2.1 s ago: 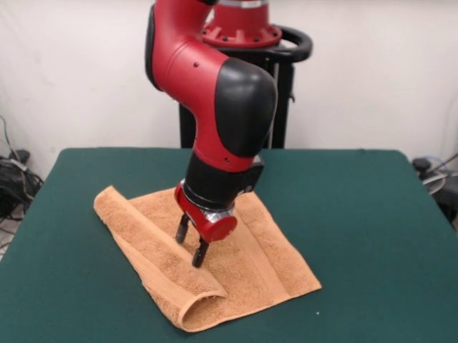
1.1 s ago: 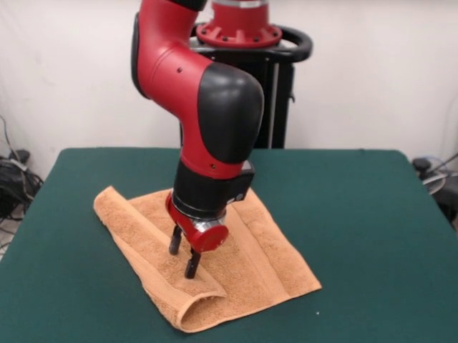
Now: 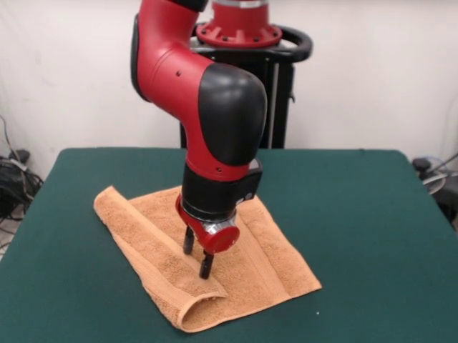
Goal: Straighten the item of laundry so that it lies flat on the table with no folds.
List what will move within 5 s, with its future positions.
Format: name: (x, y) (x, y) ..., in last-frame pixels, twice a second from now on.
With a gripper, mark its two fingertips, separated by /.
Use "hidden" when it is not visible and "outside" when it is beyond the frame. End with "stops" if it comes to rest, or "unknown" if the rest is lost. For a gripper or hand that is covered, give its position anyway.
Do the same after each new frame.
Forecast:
gripper: (204, 272)/(192, 255) (206, 273)/(193, 256) (223, 268)/(209, 252) (250, 266)/(233, 250) (214, 285)/(197, 267) (199, 289)/(182, 271) (194, 289)/(178, 271) (189, 297)/(172, 278) (185, 302)/(168, 283) (185, 308)/(168, 289) (201, 303)/(183, 284)

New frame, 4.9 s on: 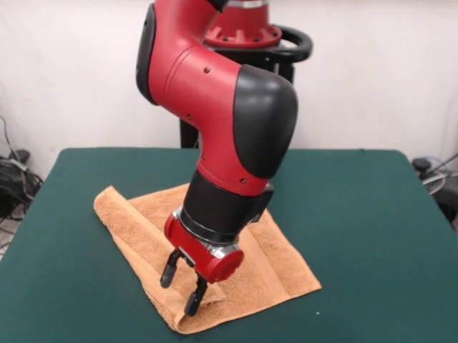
gripper: (190, 308)/(172, 289) (218, 291)/(200, 273) (209, 301)/(190, 282) (205, 302)/(187, 283) (214, 294)/(196, 276) (232, 284)/(215, 266) (220, 285)/(204, 269) (220, 282)/(204, 265) (222, 279)/(205, 262) (209, 281)/(194, 263) (199, 269)/(185, 251)

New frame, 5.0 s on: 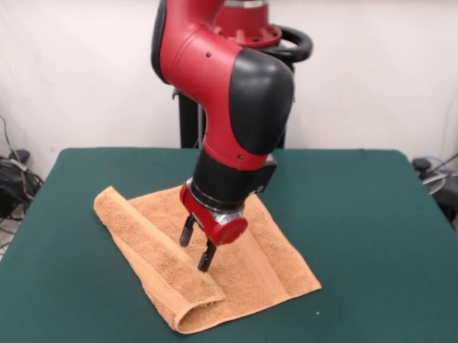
orange towel: (207, 247) (207, 247) (207, 247) (207, 247) (207, 247) (204, 248) (196, 249) (191, 250) (190, 252) stops
gripper: (202, 264)/(188, 247) (203, 233)/(189, 217) (173, 219)/(161, 205) (167, 225)/(153, 211) (178, 238)/(162, 224) (175, 245)/(159, 231) (155, 245)/(140, 231) (149, 246)/(134, 232) (142, 248)/(127, 233) (128, 245)/(113, 229) (102, 234)/(87, 217)

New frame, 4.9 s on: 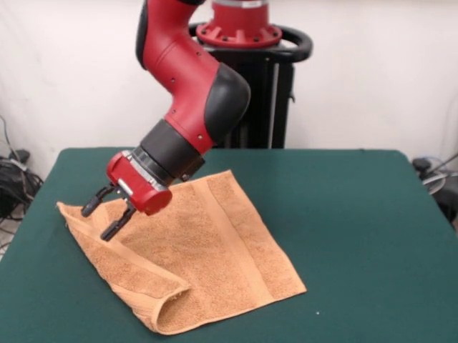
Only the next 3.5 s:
gripper: (104, 234)/(90, 217) (94, 231)/(80, 214) (91, 227)/(77, 210) (85, 218)/(71, 200) (89, 214)/(76, 198) (92, 212)/(79, 196) (93, 212)/(80, 195) (107, 220)/(94, 205)

